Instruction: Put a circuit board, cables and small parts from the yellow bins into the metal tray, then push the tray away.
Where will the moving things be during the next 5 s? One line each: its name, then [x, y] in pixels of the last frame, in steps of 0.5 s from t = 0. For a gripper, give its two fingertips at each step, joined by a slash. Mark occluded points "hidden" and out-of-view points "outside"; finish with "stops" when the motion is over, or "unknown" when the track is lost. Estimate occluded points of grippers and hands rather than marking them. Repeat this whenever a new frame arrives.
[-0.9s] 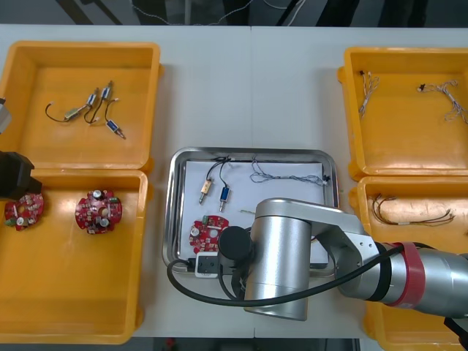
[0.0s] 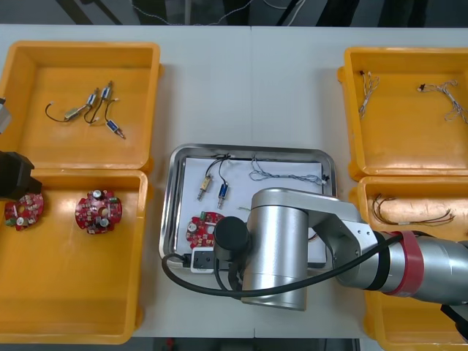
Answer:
metal tray: [249, 207] [249, 196] [253, 182] [252, 165] [251, 147] [248, 133] [245, 119] [242, 110] [245, 96] [246, 86] [247, 76]
robot's right gripper: [247, 274]/[247, 265] [249, 261]/[250, 254] [251, 244]/[251, 236] [250, 224]/[251, 217] [247, 202]/[248, 196] [241, 185]/[242, 179] [238, 171]/[239, 165] [239, 162]/[239, 156] [239, 146]/[240, 141] [240, 130]/[240, 125] [241, 122]/[241, 117]

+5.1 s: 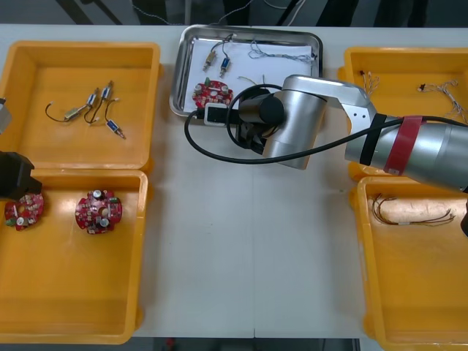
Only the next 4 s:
robot's right gripper: [241, 122]/[241, 117] [248, 132]/[251, 111] [242, 148]/[246, 125] [261, 169]/[268, 144] [309, 167]/[325, 144] [368, 170]/[391, 157] [445, 186]/outside [467, 191]/outside [467, 192]/outside

